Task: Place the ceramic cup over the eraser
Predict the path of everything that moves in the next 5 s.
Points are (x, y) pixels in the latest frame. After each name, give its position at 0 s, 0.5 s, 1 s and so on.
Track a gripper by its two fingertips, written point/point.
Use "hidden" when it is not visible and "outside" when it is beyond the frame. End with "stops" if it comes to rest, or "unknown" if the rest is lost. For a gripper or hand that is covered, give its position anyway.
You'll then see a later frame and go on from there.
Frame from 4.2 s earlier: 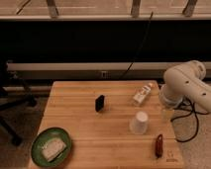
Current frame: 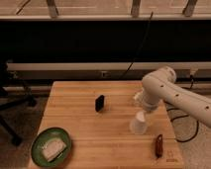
white cup: (139, 123) (139, 123) (139, 123) (138, 121) (138, 118) (137, 115) (136, 112) (136, 110) (135, 107) (134, 104) (133, 102)
robot's right gripper: (147, 126)/(136, 105) (146, 127)/(134, 106) (147, 129)/(136, 108) (148, 131)/(136, 110) (145, 133)/(134, 112) (141, 128)/(134, 117) (137, 122)/(136, 121) (138, 118)/(137, 116) (139, 112)/(138, 111) (137, 107)/(136, 105) (135, 101)/(134, 100)

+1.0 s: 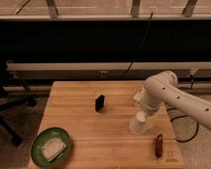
white cup: (139, 123) (138, 121) (138, 118) (137, 115) (136, 112) (136, 110) (135, 107) (134, 104) (133, 102) (133, 99) (131, 96)
robot's right gripper: (147, 129)/(136, 108) (148, 131)/(136, 110) (145, 133)/(134, 112) (141, 128)/(134, 117) (137, 122)/(136, 121) (138, 118)/(137, 116) (139, 112)/(138, 111) (137, 107)/(136, 105) (135, 101)/(134, 100) (131, 98)/(129, 97) (128, 95)/(127, 94)

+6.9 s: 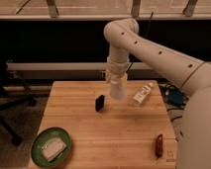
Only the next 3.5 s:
white cup: (118, 88) (112, 91) (104, 93) (101, 95) (99, 97) (100, 99) (99, 101) (101, 104)
robot's right gripper: (114, 89)/(113, 88) (110, 91)/(109, 90) (103, 93)/(101, 92) (99, 94)/(98, 93) (97, 96)/(96, 95) (101, 99)/(95, 96) (106, 104)/(87, 94) (105, 104)/(87, 95)

